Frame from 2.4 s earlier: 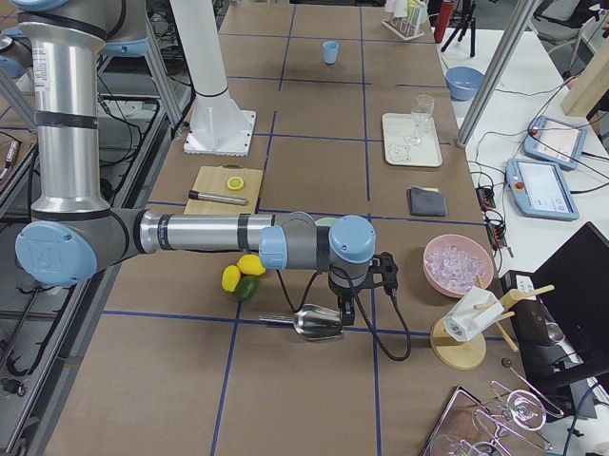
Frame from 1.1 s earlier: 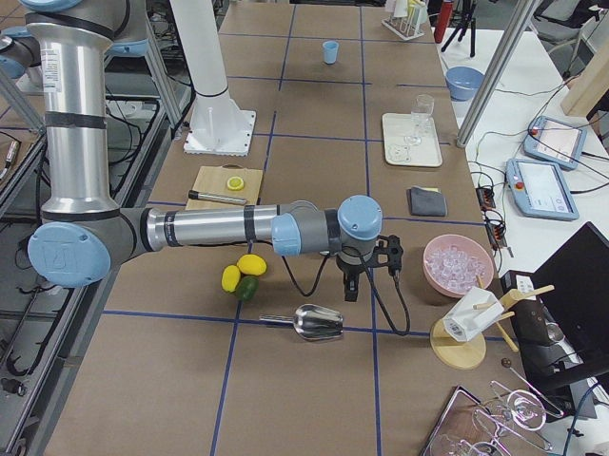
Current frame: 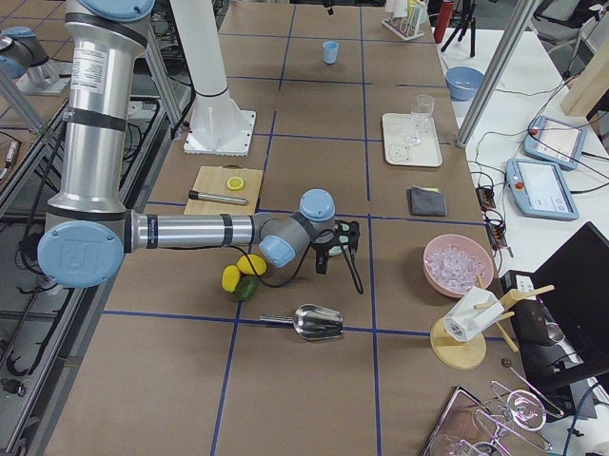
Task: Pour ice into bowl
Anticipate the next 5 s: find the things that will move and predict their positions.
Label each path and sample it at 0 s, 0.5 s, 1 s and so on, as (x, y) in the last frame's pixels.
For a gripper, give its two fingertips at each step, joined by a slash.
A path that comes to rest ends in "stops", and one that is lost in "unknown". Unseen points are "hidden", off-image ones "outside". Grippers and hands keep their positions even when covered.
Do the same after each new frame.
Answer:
pale green bowl: (327, 235) (327, 235) (327, 235) (331, 205) (335, 164) (340, 122) (336, 110) (330, 105) (325, 99) stops
robot's left gripper: (333, 7)/(332, 15) (331, 8)/(330, 16) (332, 9)/(331, 17) (327, 8)/(326, 17) (321, 9)/(319, 18) (314, 25)/(314, 34) (314, 37)/(314, 45) (320, 40)/(321, 49) (322, 45)/(323, 55) stops
robot's right gripper: (326, 242)/(324, 268) (322, 241)/(320, 265) (319, 250)/(318, 258) (318, 236)/(318, 237) (333, 181)/(332, 183) (334, 135)/(333, 136) (328, 111)/(328, 112) (324, 107)/(324, 108) (317, 108)/(317, 109) (320, 106)/(318, 110) (323, 95)/(316, 109)

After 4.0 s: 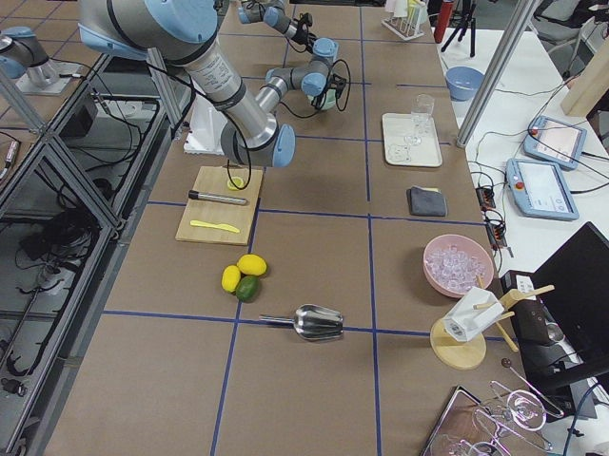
light blue cup: (330, 52) (330, 52) (330, 52) (330, 52) (332, 50) (333, 48) (343, 39) (344, 42) (341, 50) (338, 58) (334, 61)
robot's left gripper: (322, 45)/(323, 55) (324, 48)/(325, 58) (324, 48)/(325, 58) (327, 47)/(328, 57) (330, 47)/(331, 58) (334, 47)/(335, 57) (346, 42)/(345, 51) (356, 39)/(354, 48) (360, 47)/(358, 55) (347, 55)/(345, 66) (339, 59)/(336, 72)
robot's right gripper: (317, 108)/(317, 109) (320, 106)/(318, 110) (323, 94)/(316, 109) (331, 91)/(325, 106) (337, 93)/(332, 109) (337, 100)/(332, 117) (335, 106)/(330, 123) (329, 114)/(324, 132) stops

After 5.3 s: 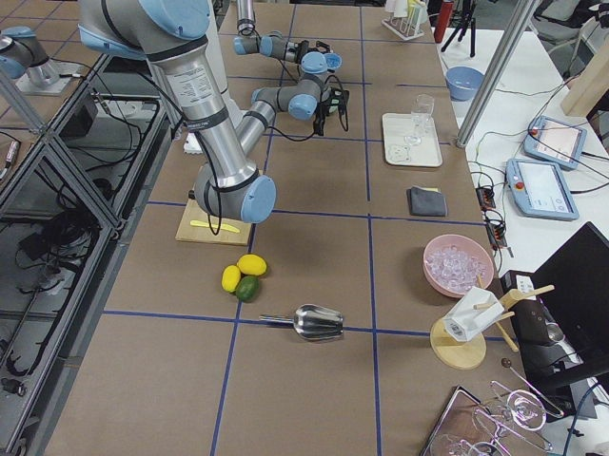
light blue cup: (331, 62) (330, 63) (330, 64) (330, 64) (330, 63) (330, 62) (330, 60) (329, 58) (329, 56) (328, 52) (328, 47)
robot's left gripper: (338, 57)/(335, 71) (339, 56)/(335, 70) (337, 61)/(334, 73) (337, 62)/(334, 73) (337, 61)/(335, 70) (337, 60)/(335, 68) (337, 58)/(335, 67) (337, 55)/(335, 64) (335, 53)/(331, 64) (337, 50)/(331, 61) (335, 38)/(327, 50)

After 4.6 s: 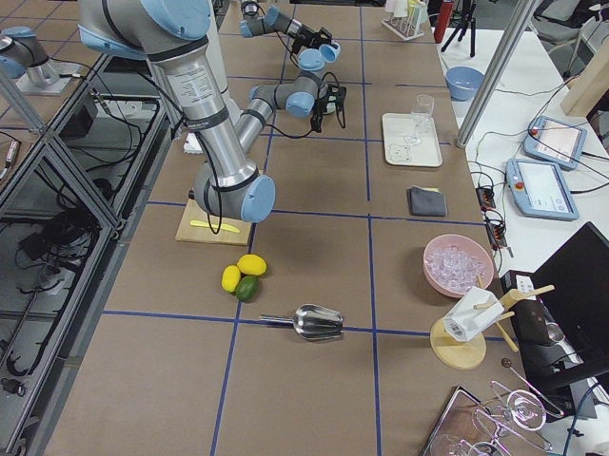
light blue cup: (328, 51) (328, 46) (328, 40) (327, 36) (328, 39) (329, 43) (330, 46) (329, 50) stops
robot's left gripper: (337, 49)/(331, 60) (334, 37)/(327, 48) (332, 34)/(326, 44) (332, 34)/(330, 40) (335, 33)/(334, 38) (335, 40)/(335, 45) (332, 45)/(332, 51) (332, 49)/(331, 55) (332, 50)/(331, 56) (330, 48)/(329, 57) (327, 48)/(325, 57)

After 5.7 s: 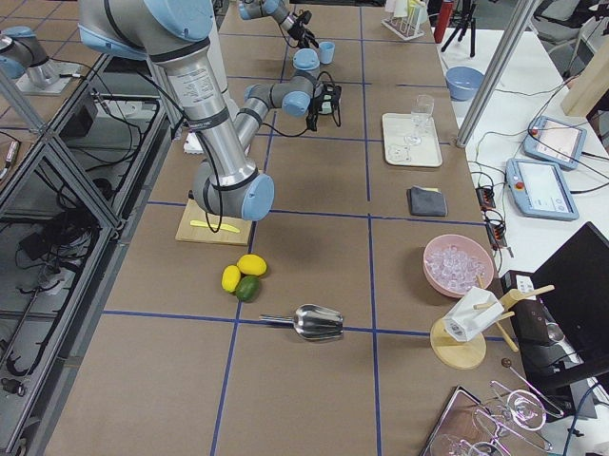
pale green bowl: (325, 102) (325, 102) (325, 102) (325, 102) (325, 98) (325, 94) (326, 100) (329, 136) (332, 171) (332, 209) (329, 241)
robot's left gripper: (318, 48)/(315, 57) (311, 41)/(307, 52) (317, 29)/(310, 41) (328, 17)/(321, 30) (337, 11)/(329, 24) (338, 12)/(330, 25) (347, 2)/(338, 15) outside/(351, 5) outside/(350, 1) stops
robot's right gripper: (319, 112)/(314, 130) (318, 106)/(313, 125) (326, 98)/(322, 115) (329, 99)/(325, 114) (327, 104)/(324, 116) (323, 108)/(322, 109) (326, 100)/(326, 101) (333, 120)/(333, 121) (337, 171)/(337, 172) (333, 230)/(333, 231) (326, 259)/(326, 261)

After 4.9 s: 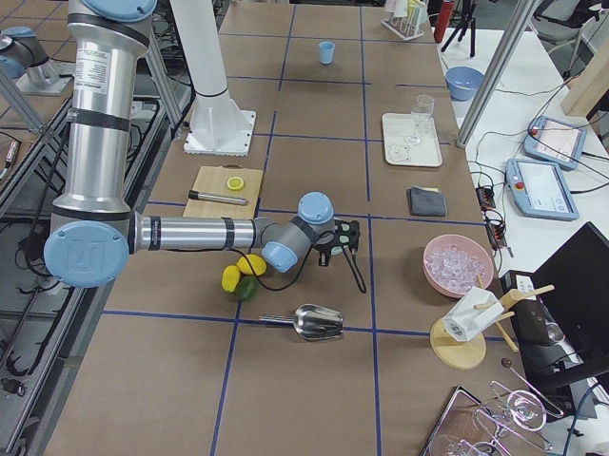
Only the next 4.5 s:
robot's right gripper: (328, 255)/(328, 256) (324, 265)/(324, 266) (323, 258)/(322, 268) (326, 258)/(325, 284) (337, 280)/(341, 310) (337, 286)/(342, 320) (335, 292)/(337, 327) (331, 293)/(334, 329) stops

